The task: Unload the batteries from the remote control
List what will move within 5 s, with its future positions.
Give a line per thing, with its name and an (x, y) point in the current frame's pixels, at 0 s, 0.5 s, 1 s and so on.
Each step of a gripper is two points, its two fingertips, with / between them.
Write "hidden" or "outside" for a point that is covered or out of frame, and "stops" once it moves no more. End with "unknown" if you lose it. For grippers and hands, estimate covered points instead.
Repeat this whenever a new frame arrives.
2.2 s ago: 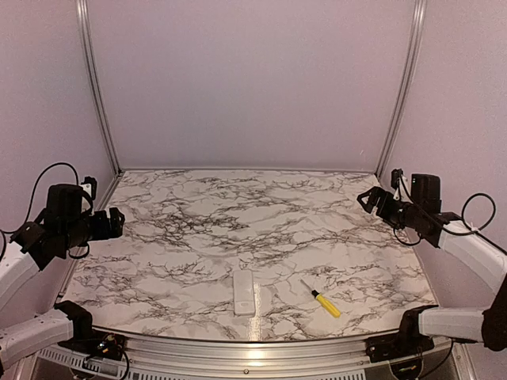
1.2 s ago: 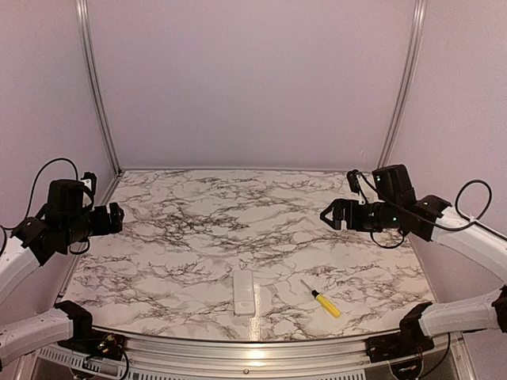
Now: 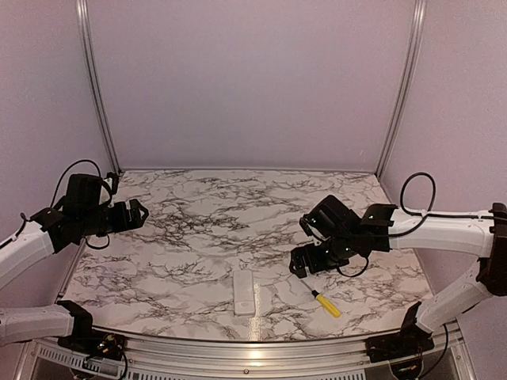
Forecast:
robot's left gripper: (122, 219)/(148, 213) (146, 234)/(173, 232) (121, 227)/(149, 223) (102, 226)/(131, 219) (92, 221)/(120, 212) (90, 221)/(119, 211) (92, 222)/(120, 213) (93, 222)/(122, 213) (94, 223)/(123, 214) (95, 223)/(124, 215) (122, 215)/(150, 213)
robot's right gripper: (291, 269)/(320, 262) (244, 290)/(275, 276) (229, 296)/(261, 283) (224, 308)/(259, 300) (228, 311)/(258, 305) (231, 313)/(256, 309) (230, 310)/(259, 309) (235, 309)/(259, 308) (233, 305)/(257, 303) (237, 303)/(257, 302) (240, 295)/(259, 289)

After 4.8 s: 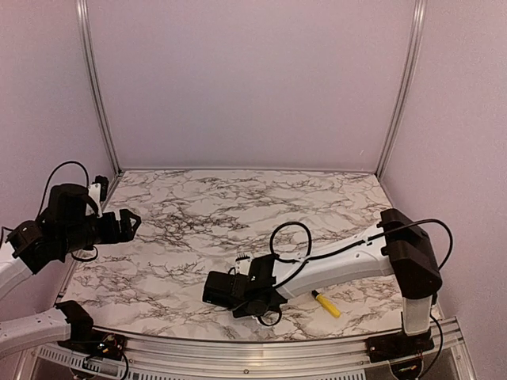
white remote control: hidden hidden (233, 244) (216, 241) (212, 238) (210, 236) (210, 233) (207, 230) (199, 222) (193, 214) (208, 207)
white battery cover: hidden hidden hidden hidden hidden hidden hidden hidden (218, 229) (213, 217) (228, 209)
robot's left gripper: (112, 223)/(140, 220) (145, 212)/(170, 209) (175, 227)/(194, 219) (203, 230)/(211, 220) (208, 232)/(211, 225) (209, 232)/(210, 230) (210, 231)/(211, 229) (202, 233)/(204, 231) (193, 224)/(196, 222) (187, 220)/(189, 217) (203, 212)/(204, 209)
robot's right gripper: (242, 300)/(261, 296) (245, 278)/(263, 269) (244, 264)/(259, 249) (228, 261)/(242, 245) (224, 257)/(238, 240) (224, 254)/(237, 237) (221, 255)/(245, 230) (228, 250)/(257, 227) (239, 218)/(272, 206) (234, 213)/(269, 211) (235, 193)/(262, 203)

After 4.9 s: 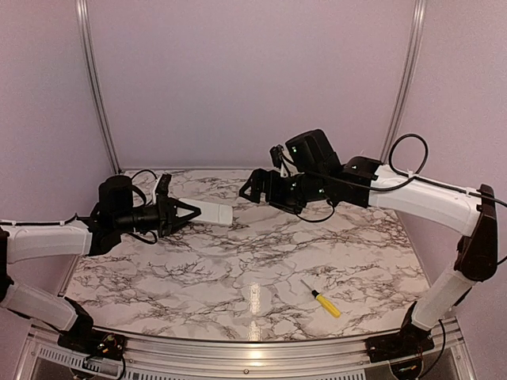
white remote control: (205, 212) (216, 189) (218, 186) (223, 186) (227, 187) (228, 187) (229, 188) (230, 187) (231, 186) (232, 189) (233, 193)
white battery cover: (226, 215) (237, 190) (240, 186) (244, 186) (248, 188) (249, 188) (250, 188) (251, 188) (252, 187) (253, 192) (254, 198)
robot's left gripper: (198, 215)/(199, 212) (210, 193)/(210, 190) (212, 186)/(210, 182) (216, 192)/(216, 188) (220, 192)/(219, 188) (222, 192)/(222, 188) stops
robot's right gripper: (240, 193)/(268, 203) (233, 191)/(259, 203) (231, 187)/(254, 202) (239, 182)/(255, 195) (240, 183)/(251, 193) (244, 186)/(251, 193) (246, 188)/(252, 193) (247, 187)/(252, 192) (248, 186)/(253, 191) (247, 187)/(254, 194) (249, 191)/(256, 197)

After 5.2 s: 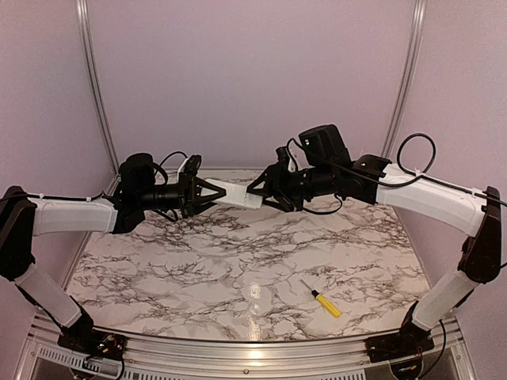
white remote control: (234, 195) (233, 197) (232, 203) (230, 206) (228, 207) (227, 208) (222, 212) (215, 227) (212, 250) (218, 260) (224, 269)
white battery cover: (254, 200) (253, 203) (252, 210) (253, 214) (257, 217) (263, 223) (273, 257) stops
robot's left gripper: (224, 197)/(225, 194) (224, 200)/(225, 196) (223, 205)/(225, 202) (223, 208)/(225, 205) (223, 209)/(225, 206) (221, 209)/(222, 206) (215, 214)/(217, 211) (205, 235)/(207, 232) (207, 252)/(209, 249) (211, 265)/(213, 262) (222, 270)/(224, 266)
robot's right gripper: (248, 190)/(259, 199) (246, 196)/(256, 203) (244, 206)/(255, 212) (248, 211)/(258, 216) (254, 214)/(262, 218) (261, 217)/(269, 221) (266, 223)/(272, 226) (267, 233)/(287, 236) (293, 267)/(324, 264) (300, 295)/(328, 286) (313, 305)/(339, 295)

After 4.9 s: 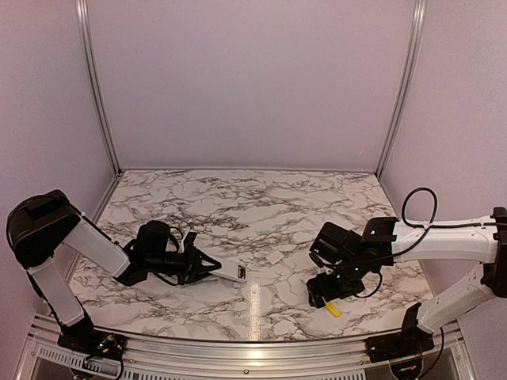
yellow-handled screwdriver: (322, 300) (322, 300) (322, 300) (322, 300) (322, 300) (321, 298) (308, 276) (289, 224) (277, 205) (270, 203) (270, 203)
robot's left gripper: (218, 269)/(220, 266) (222, 273)/(228, 265) (214, 274)/(233, 260) (197, 272)/(222, 262) (187, 256)/(214, 251) (189, 237)/(216, 237) (198, 225)/(222, 227) (228, 196)/(239, 188) (250, 191)/(258, 183) (262, 196)/(269, 190) (267, 192)/(271, 189)
robot's right gripper: (310, 303)/(337, 294) (316, 306)/(341, 297) (317, 307)/(341, 296) (323, 304)/(342, 296) (321, 307)/(336, 301) (325, 308)/(331, 305) (306, 283)/(310, 281) (284, 226)/(289, 225) (275, 218)/(280, 218) (269, 216)/(273, 215) (269, 214)/(274, 214)

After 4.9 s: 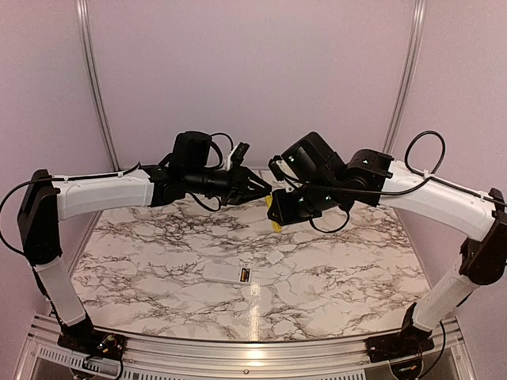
yellow-handled screwdriver: (270, 203) (269, 202) (264, 178) (255, 146) (246, 133) (249, 142) (249, 142) (249, 142) (249, 142) (249, 142) (275, 144)
robot's left gripper: (266, 193)/(270, 189) (268, 191)/(270, 190) (263, 170)/(264, 168) (249, 137)/(249, 134) (240, 129)/(240, 126) (244, 137)/(243, 133) (242, 137)/(241, 134) (241, 136)/(240, 132) (241, 137)/(240, 133) (243, 150)/(242, 132) (229, 156)/(234, 129)
robot's right gripper: (269, 215)/(274, 215) (268, 214)/(274, 213) (273, 186)/(305, 194) (294, 137)/(311, 163) (270, 127)/(279, 155) (254, 131)/(260, 154) (252, 132)/(255, 148) (253, 138)/(255, 147) (253, 142)/(254, 147) (254, 142)/(255, 147) (280, 143)/(282, 147)

